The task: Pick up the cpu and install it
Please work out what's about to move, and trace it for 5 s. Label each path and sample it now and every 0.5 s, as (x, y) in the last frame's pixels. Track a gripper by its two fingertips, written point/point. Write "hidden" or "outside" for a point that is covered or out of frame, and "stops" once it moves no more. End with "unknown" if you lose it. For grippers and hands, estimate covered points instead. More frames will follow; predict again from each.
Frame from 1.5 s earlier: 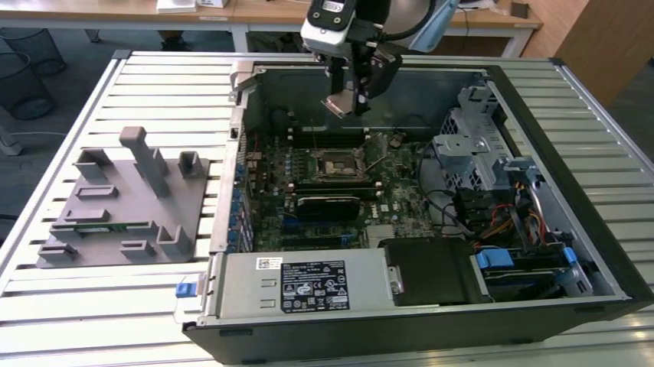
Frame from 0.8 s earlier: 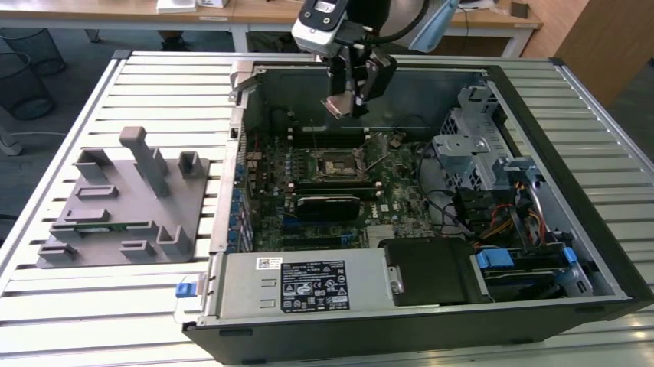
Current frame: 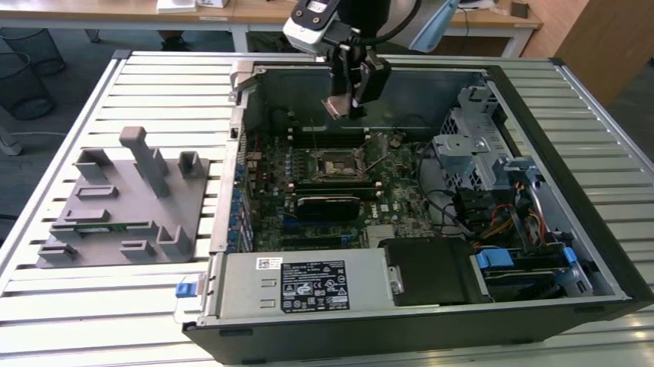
silver square CPU: (340, 105) (340, 106) (340, 106) (340, 107) (340, 107) (340, 108) (340, 110) (340, 113) (340, 116) stops
gripper: (353, 123)/(339, 104) (352, 123)/(340, 104) (351, 124)/(340, 105) (350, 125)/(341, 106) (349, 125)/(341, 106) (348, 127)/(342, 107) (346, 128)/(341, 109) (346, 131)/(341, 112) stops

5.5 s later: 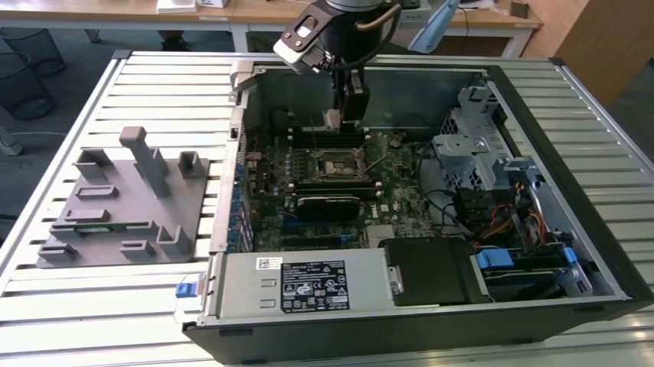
silver square CPU: (339, 119) (339, 120) (339, 121) (339, 122) (339, 125) (339, 129) (340, 131) (340, 133) (340, 134) stops
gripper: (345, 137)/(340, 118) (345, 138)/(340, 118) (345, 139)/(340, 119) (344, 140)/(340, 120) (343, 142)/(339, 123) (343, 146)/(339, 127) (343, 149)/(339, 130) (344, 150)/(340, 131) (344, 152)/(340, 133) stops

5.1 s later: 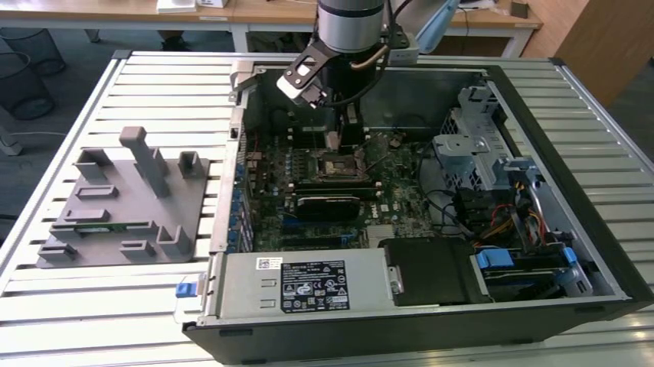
silver square CPU: (340, 140) (341, 142) (342, 144) (342, 147) (342, 151) (342, 152) (342, 153) stops
gripper: (344, 157)/(340, 138) (345, 160)/(341, 141) (345, 161)/(342, 142) (345, 164)/(342, 145) (345, 167)/(341, 148) (344, 169)/(341, 151) (344, 170)/(341, 151) stops

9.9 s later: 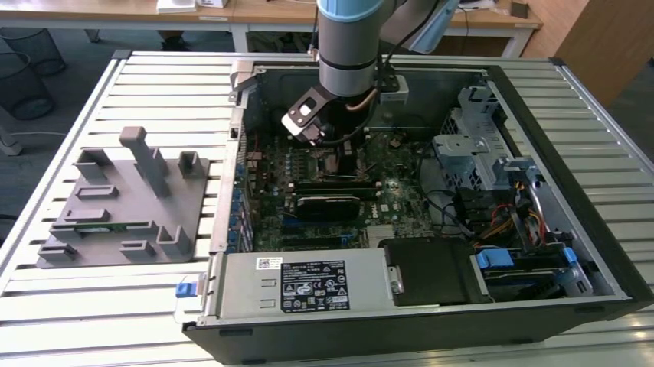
gripper: (341, 180)/(338, 159) (341, 179)/(339, 157) (342, 178)/(339, 157) (342, 179)/(339, 158) (342, 179)/(339, 157) (342, 178)/(339, 157) (342, 179)/(339, 157) (342, 179)/(339, 158) (343, 177)/(340, 155) (343, 172)/(340, 153) (342, 165)/(341, 157)

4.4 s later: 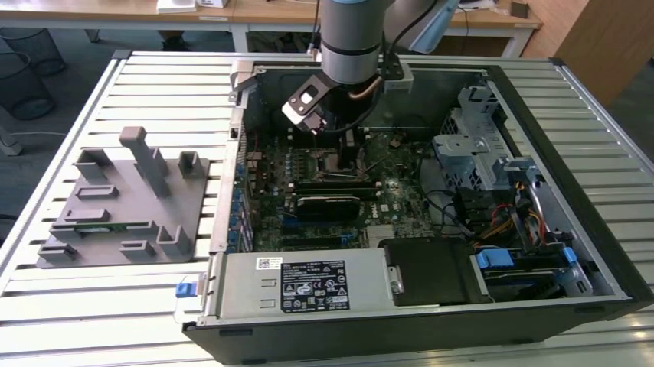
gripper: (343, 173)/(340, 152) (342, 167)/(341, 156) (342, 162)/(341, 159) (342, 159)/(342, 159) (342, 159)/(342, 158) (342, 158)/(342, 158) (342, 157)/(342, 157) (342, 157)/(342, 156) (342, 156)/(342, 155) (342, 153)/(342, 153) (342, 149)/(342, 149)

